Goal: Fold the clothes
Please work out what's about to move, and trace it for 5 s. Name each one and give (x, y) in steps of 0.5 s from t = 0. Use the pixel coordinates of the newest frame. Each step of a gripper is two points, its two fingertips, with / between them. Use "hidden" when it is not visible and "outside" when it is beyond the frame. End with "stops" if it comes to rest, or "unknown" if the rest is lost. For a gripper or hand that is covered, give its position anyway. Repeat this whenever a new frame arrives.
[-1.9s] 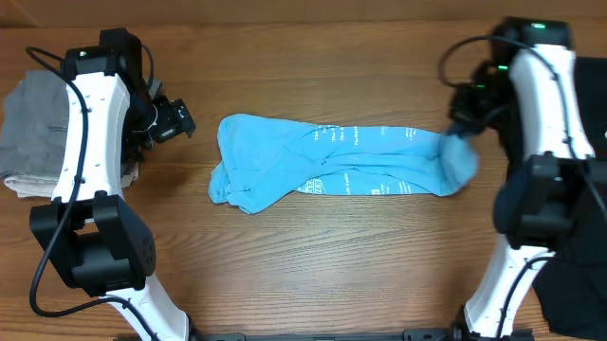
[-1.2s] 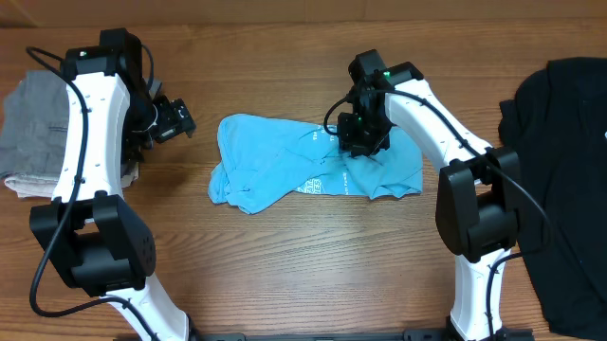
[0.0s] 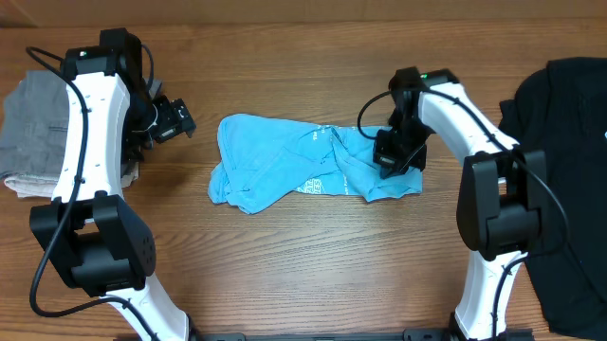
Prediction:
light blue printed T-shirt: (309, 162) (309, 162) (309, 162) (309, 162) (309, 162) (309, 162) (309, 162) (309, 162) (330, 163) (365, 164) (378, 165)
robot's right gripper: (382, 178)/(382, 178) (332, 185)/(336, 185) (334, 146)/(338, 147) (343, 138)/(350, 140) (332, 137)/(345, 141) (305, 133)/(330, 139) (387, 124)/(417, 141) (404, 155)/(431, 166) (414, 173)/(415, 173) (500, 160)/(501, 160) (440, 133)/(441, 133)

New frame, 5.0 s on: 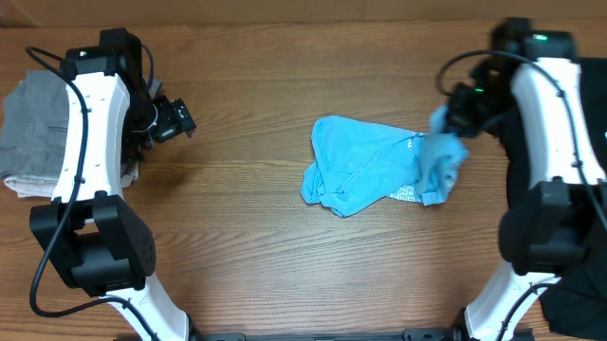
light blue printed T-shirt: (378, 165) (371, 164) (363, 163) (356, 162) stops
robot's left gripper: (146, 159)/(189, 135) (146, 158)/(189, 135) (146, 159)/(189, 135) (146, 159)/(189, 135) (146, 159)/(189, 135) (146, 158)/(189, 135) (146, 158)/(189, 135) (146, 142)/(188, 118) (236, 70)/(237, 70) (368, 56)/(368, 56) (322, 104)/(322, 104)
robot's right gripper: (440, 133)/(441, 133) (379, 126)/(380, 127) (343, 128)/(351, 130) (326, 140)/(348, 143) (344, 155)/(345, 155) (344, 188)/(345, 188) (393, 112)/(433, 125) (438, 107)/(480, 126) stops

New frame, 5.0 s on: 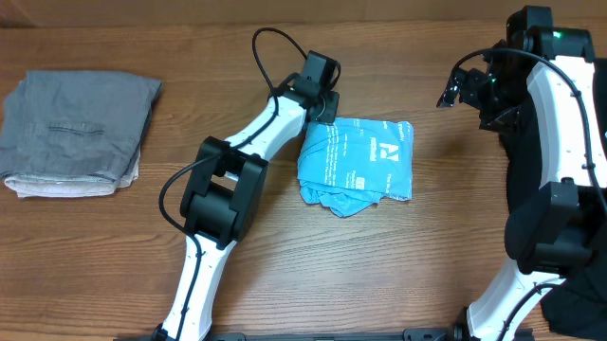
light blue printed T-shirt: (356, 162) (365, 182) (369, 189) stops
robot's left gripper: (322, 104)/(322, 104) (326, 161)/(326, 161) (296, 170)/(297, 170) (325, 141)/(364, 154) (329, 175)/(367, 199) (345, 186)/(380, 216) (350, 190)/(385, 221) (358, 188)/(393, 218) (354, 202)/(388, 232) stops

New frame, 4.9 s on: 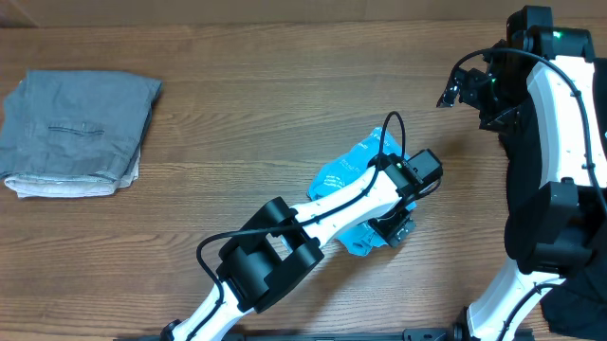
light blue printed T-shirt: (367, 189) (366, 189) (358, 183) (351, 177) (343, 170) (329, 159) (322, 156) stops
robot's left gripper: (358, 205)/(391, 235) (357, 205)/(387, 232) (359, 210)/(369, 219) (363, 212)/(364, 213) (340, 186)/(341, 187) (316, 156)/(317, 157) (302, 160)/(336, 179) (317, 176)/(351, 206) (315, 182)/(347, 212) (312, 187)/(340, 214) (309, 184)/(334, 208)

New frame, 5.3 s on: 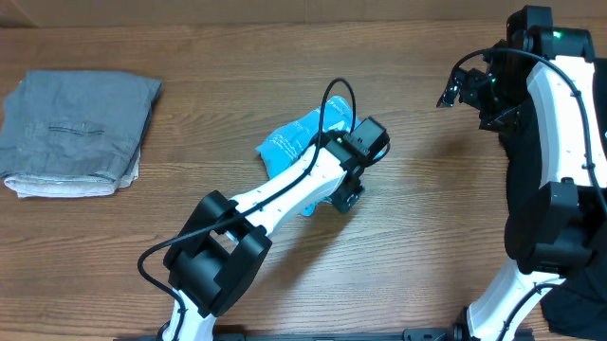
light blue printed T-shirt: (319, 153) (319, 153) (319, 153) (319, 153) (320, 153) (319, 145) (314, 125) (266, 88) (207, 62) (133, 58) (56, 59)
robot's left gripper: (306, 165)/(338, 194) (305, 161)/(336, 193) (303, 163)/(333, 194) (302, 167)/(332, 197) (304, 169)/(330, 196) (312, 177)/(317, 182) (306, 146)/(310, 149) (257, 85)/(262, 88) (195, 60)/(201, 61) (112, 50)/(119, 50) (30, 64)/(36, 63)

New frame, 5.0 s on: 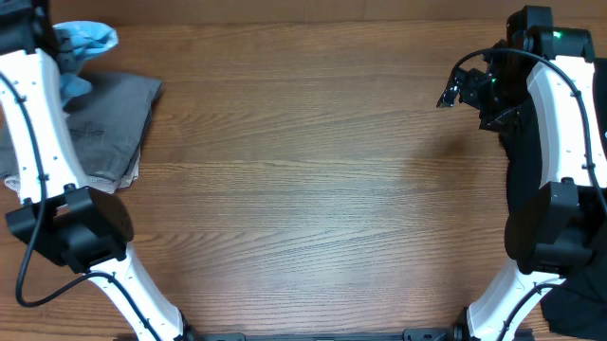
light blue printed T-shirt: (56, 59) (25, 73) (30, 86) (42, 96) (54, 106) (66, 115) (72, 117) stops
robot's left gripper: (30, 64)/(36, 63) outside (9, 93)/(15, 92) (46, 109)/(51, 108) (66, 117)/(95, 110) (55, 114)/(97, 100) (82, 120)/(82, 120) (101, 162)/(101, 162) (70, 88)/(70, 88) (102, 102)/(102, 102) (87, 93)/(87, 93)

